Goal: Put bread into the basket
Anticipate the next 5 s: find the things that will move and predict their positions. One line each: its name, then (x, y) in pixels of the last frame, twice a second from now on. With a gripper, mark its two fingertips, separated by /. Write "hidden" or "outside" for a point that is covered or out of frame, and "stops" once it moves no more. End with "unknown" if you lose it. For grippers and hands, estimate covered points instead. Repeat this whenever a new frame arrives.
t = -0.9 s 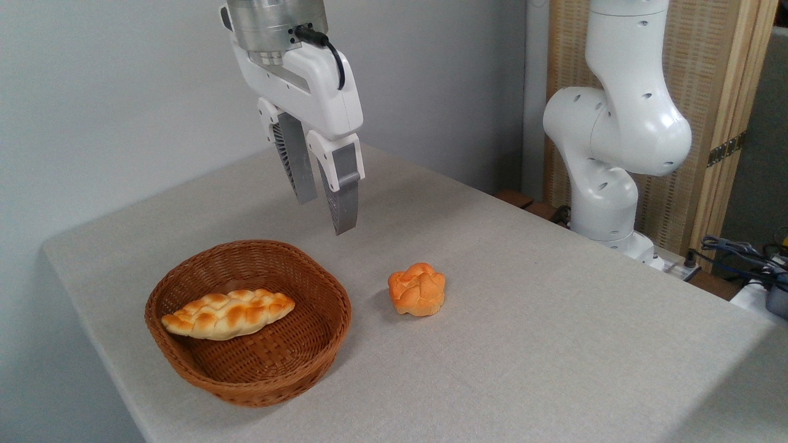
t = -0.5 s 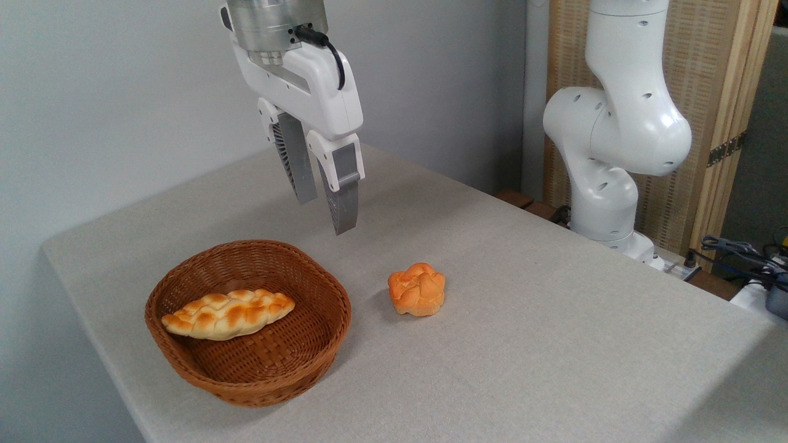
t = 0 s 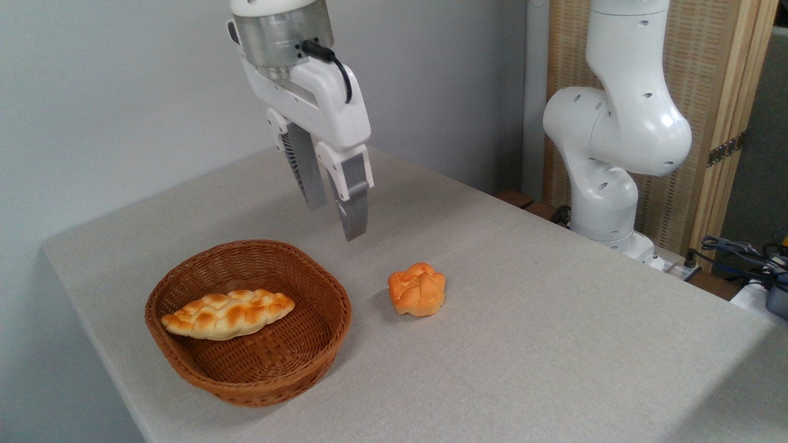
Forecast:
round orange bread roll: (417, 289) (417, 289) (418, 290) (419, 291) (420, 292) (415, 288) (371, 278) (293, 326) (284, 335) (281, 343) (281, 345)
white gripper with gray fingers: (316, 207)/(356, 237) (360, 229)/(394, 261) (390, 250)/(419, 280) (399, 267)/(424, 296) (408, 283)/(427, 306) (407, 283)/(418, 296) (360, 270)/(371, 283) (283, 316)/(292, 330) (277, 325)/(286, 340) (264, 304)/(287, 342) (294, 241)/(328, 277)

